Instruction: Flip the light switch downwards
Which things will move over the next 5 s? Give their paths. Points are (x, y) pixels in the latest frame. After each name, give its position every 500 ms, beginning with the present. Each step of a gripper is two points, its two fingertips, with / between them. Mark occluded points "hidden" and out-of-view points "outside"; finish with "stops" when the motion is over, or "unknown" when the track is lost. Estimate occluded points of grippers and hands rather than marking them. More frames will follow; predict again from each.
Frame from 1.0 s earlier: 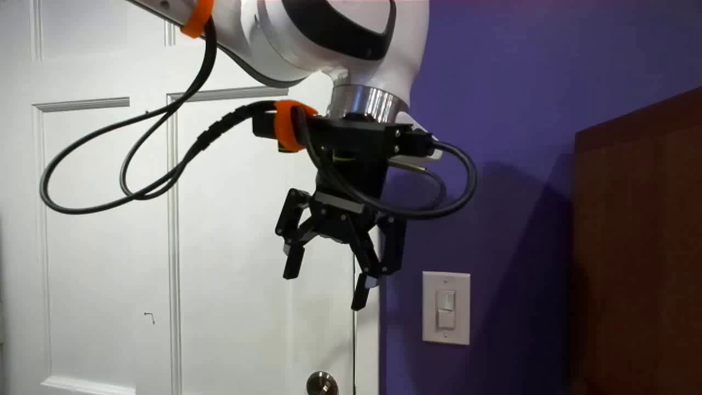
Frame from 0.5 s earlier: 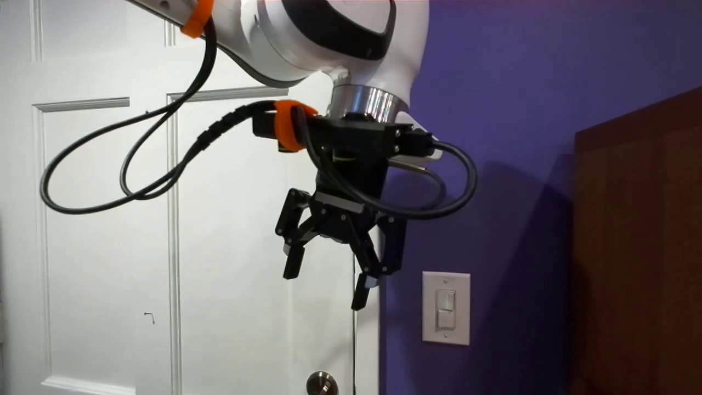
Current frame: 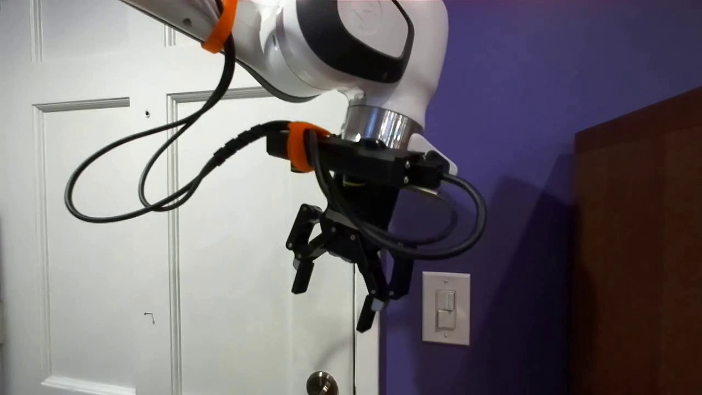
gripper: (363, 329)/(302, 295) (385, 359)/(338, 315) (409, 376)/(371, 322) outside/(368, 344) outside/(381, 341) (426, 394)/(402, 329) (432, 377)/(420, 337) (441, 356)/(440, 350) (441, 332)/(441, 332) (438, 329)/(438, 328) (435, 326)/(435, 325)

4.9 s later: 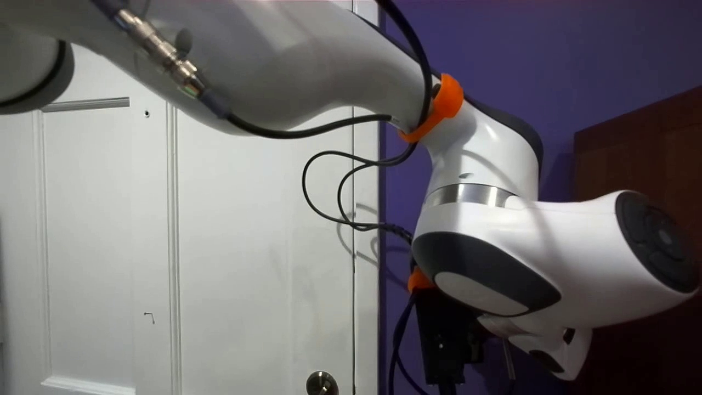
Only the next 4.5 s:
gripper: (436, 328)/(436, 327) (436, 326)/(436, 325) (436, 326)/(436, 325) (433, 325)/(433, 325) (421, 324)/(421, 323) (429, 322)/(429, 321) (449, 321)/(448, 320) (462, 329)/(454, 311) (485, 338)/(455, 291) (504, 318)/(456, 265)

